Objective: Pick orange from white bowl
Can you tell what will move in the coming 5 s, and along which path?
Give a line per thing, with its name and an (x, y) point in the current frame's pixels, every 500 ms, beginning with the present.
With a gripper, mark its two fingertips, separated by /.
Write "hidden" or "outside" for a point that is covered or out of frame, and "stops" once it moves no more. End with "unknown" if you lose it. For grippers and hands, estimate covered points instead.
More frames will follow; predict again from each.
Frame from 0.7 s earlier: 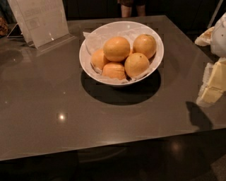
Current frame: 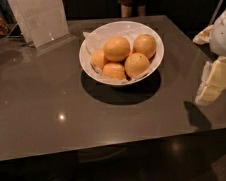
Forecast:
robot gripper: (200, 103)/(194, 41) (185, 85)/(179, 29) (168, 66)/(163, 16) (151, 55)/(145, 8) (137, 51)/(130, 8) (127, 52)/(119, 11) (123, 53)/(115, 15) (121, 57)/(116, 21) (120, 62)/(116, 30) (118, 65)/(117, 36) (115, 62)/(116, 37)

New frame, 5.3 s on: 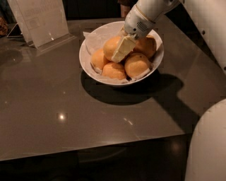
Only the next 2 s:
orange: (117, 48) (117, 48) (119, 45) (124, 42) (135, 46)
robot gripper: (115, 60)/(116, 39) (115, 60)/(116, 39) (117, 57)/(117, 34) (121, 56)/(121, 31) (131, 62)/(131, 33)

